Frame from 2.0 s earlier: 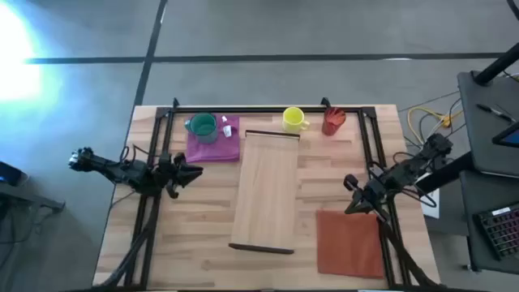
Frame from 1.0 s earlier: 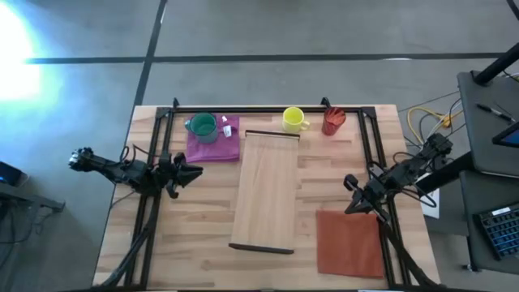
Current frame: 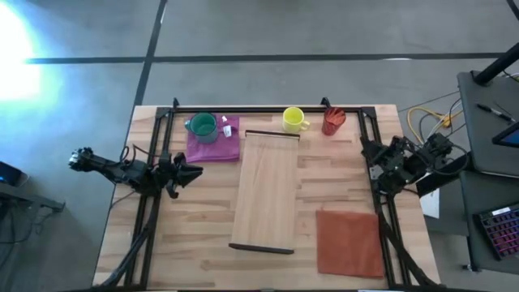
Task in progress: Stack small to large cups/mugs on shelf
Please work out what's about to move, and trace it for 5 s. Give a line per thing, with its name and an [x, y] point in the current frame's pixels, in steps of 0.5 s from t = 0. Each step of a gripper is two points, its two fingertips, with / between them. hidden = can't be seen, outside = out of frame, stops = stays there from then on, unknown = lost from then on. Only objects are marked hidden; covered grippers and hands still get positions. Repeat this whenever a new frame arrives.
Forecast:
yellow mug: [294, 120] [294, 120] [294, 120] [294, 120] [294, 120] [294, 120] [294, 120] [298, 111] [290, 123] [282, 135] [278, 144]
robot's left gripper: [203, 171]/[202, 173] [198, 160]/[198, 162] [186, 148]/[185, 150] [181, 138]/[181, 139] [178, 133]/[178, 135] [175, 129]/[176, 130] [175, 128]/[176, 129] [175, 128]/[176, 129] [175, 128]/[176, 129] [197, 157]/[197, 159] [215, 182]/[215, 182]
robot's right gripper: [362, 137]/[362, 137] [367, 113]/[367, 113] [344, 105]/[344, 105] [325, 91]/[325, 91] [300, 101]/[306, 98] [295, 110]/[300, 105] [299, 116]/[304, 112] [302, 105]/[302, 105] [299, 96]/[299, 96] [287, 126]/[287, 126] [284, 134]/[284, 134]

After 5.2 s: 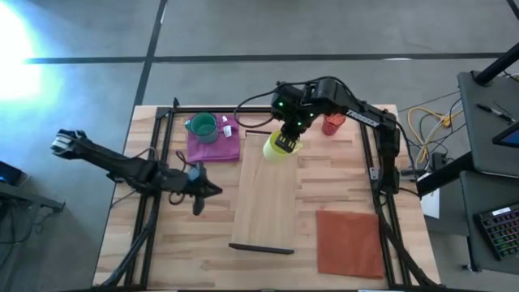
yellow mug: [278, 147] [283, 152] [285, 155] [279, 157] [274, 158] stops
robot's left gripper: [223, 191]/[223, 191] [240, 205]/[240, 205] [247, 209]/[247, 209] [239, 204]/[239, 204] [229, 196]/[229, 196] [229, 193]/[229, 193] [225, 180]/[225, 180] [219, 171]/[219, 171] stops
robot's right gripper: [284, 136]/[284, 136] [287, 143]/[287, 143] [287, 144]/[287, 144] [280, 145]/[280, 145] [278, 147]/[278, 147] [275, 148]/[278, 143] [290, 124]/[294, 119] [327, 108]/[332, 105] [337, 112]/[346, 108] [336, 117]/[344, 114] [336, 115]/[339, 114]

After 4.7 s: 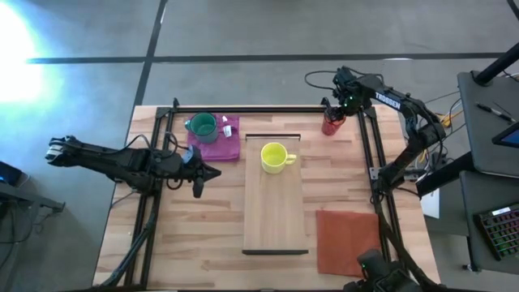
red translucent cup: [333, 121] [333, 125] [332, 128] [332, 132] [322, 152] [303, 167] [300, 181] [289, 201] [284, 216] [283, 224] [282, 228]
robot's left gripper: [221, 171]/[221, 171] [221, 169]/[221, 169] [220, 162]/[220, 162] [221, 162]/[221, 162] [213, 148]/[213, 148] [211, 145]/[211, 145] [207, 143]/[207, 143] [206, 144]/[206, 144] stops
robot's right gripper: [336, 119]/[344, 116] [337, 115]/[337, 115] [337, 117]/[337, 117] [338, 124]/[338, 124] [327, 144]/[327, 144] [307, 156]/[307, 156] [303, 165]/[303, 165] [295, 189]/[296, 189] [291, 208]/[291, 208] [288, 219]/[289, 219] [287, 221]/[290, 219]

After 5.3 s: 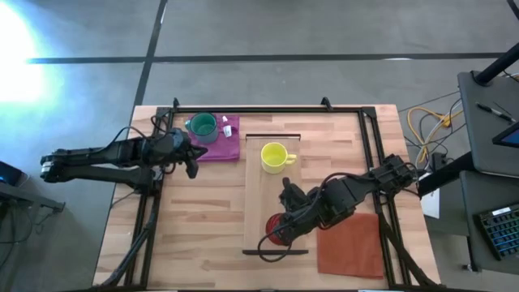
teal mug: [204, 127] [204, 127] [204, 127] [204, 127] [204, 127] [204, 127] [204, 127] [201, 127] [209, 139] [225, 160] [242, 182]
robot's left gripper: [208, 148]/[208, 148] [208, 148]/[208, 148] [207, 147]/[207, 147] [202, 139]/[202, 139] [207, 123]/[212, 127] [211, 130]/[216, 135] [214, 132]/[214, 133] [210, 128]/[211, 129] [208, 140]/[208, 140] [224, 172]/[224, 172] [239, 186]/[239, 186]
robot's right gripper: [285, 222]/[290, 217] [281, 223]/[284, 220] [285, 209]/[291, 203] [296, 195]/[303, 189] [301, 183]/[309, 176] [304, 173]/[312, 166] [304, 171]/[312, 164] [303, 170]/[312, 163] [302, 163]/[311, 157] [303, 154]/[311, 148] [304, 155]/[312, 148]

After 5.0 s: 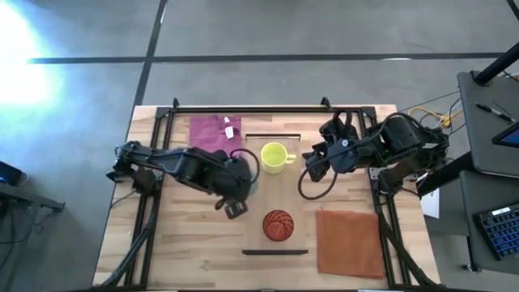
teal mug: [242, 182] [254, 188] [266, 193] [273, 195] [277, 195] [281, 195] [279, 195] [278, 195] [278, 195] [277, 194] [273, 191]
robot's left gripper: [239, 186]/[239, 186] [260, 193]/[260, 193] [269, 194]/[270, 195] [271, 195]/[272, 196] [277, 196]/[278, 197] [283, 192]/[285, 200] [269, 180]/[273, 189] [247, 177]/[250, 186] [244, 175]/[248, 183] [248, 172]/[251, 180] [248, 169]/[252, 177]
robot's right gripper: [304, 155]/[312, 148] [305, 155]/[313, 149] [305, 159]/[313, 152] [305, 159]/[313, 152] [306, 162]/[314, 155] [306, 164]/[314, 157] [309, 179]/[316, 171] [316, 201]/[321, 198] [306, 210]/[306, 209] [295, 207]/[295, 207] [291, 199]/[291, 199]

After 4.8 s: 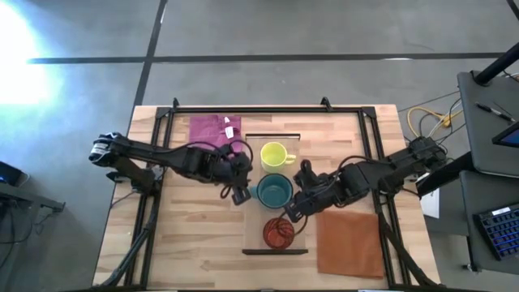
robot's left gripper: [248, 171]/[251, 178] [246, 168]/[249, 176] [240, 162]/[241, 168] [238, 180]/[231, 190] [211, 144]/[209, 151] [205, 158]/[204, 163] [206, 166]/[205, 171] [210, 170]/[210, 174] stops
robot's right gripper: [292, 201]/[292, 201] [298, 196]/[298, 196] [325, 168]/[325, 168] [302, 198]/[302, 197] [338, 158]/[338, 158] [341, 160]/[341, 159] [340, 161]/[340, 161] [330, 174]/[330, 174] [341, 172]/[341, 172] [348, 165]/[348, 165] [357, 158]/[357, 157]

